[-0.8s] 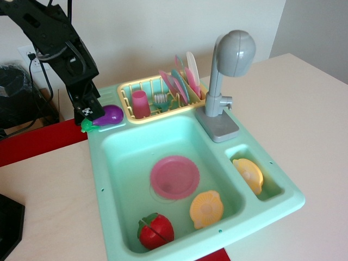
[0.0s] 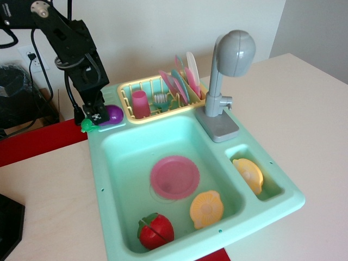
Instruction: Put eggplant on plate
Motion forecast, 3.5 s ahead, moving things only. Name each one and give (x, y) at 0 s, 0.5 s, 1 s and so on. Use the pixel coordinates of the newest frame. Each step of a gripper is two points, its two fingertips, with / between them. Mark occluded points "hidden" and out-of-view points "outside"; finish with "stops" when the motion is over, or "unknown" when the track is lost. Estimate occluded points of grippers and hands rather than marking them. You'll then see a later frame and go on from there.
purple toy eggplant: (104, 117) (104, 117) (102, 120) (105, 121) (130, 135) (157, 156) (169, 176) (172, 179)
black robot gripper: (101, 123)/(97, 105) (107, 125)/(102, 108) (110, 128)/(105, 113) (115, 129)/(110, 114) (141, 145)/(136, 129) (168, 167)/(163, 150) (181, 190)/(176, 171) (184, 192)/(177, 170)

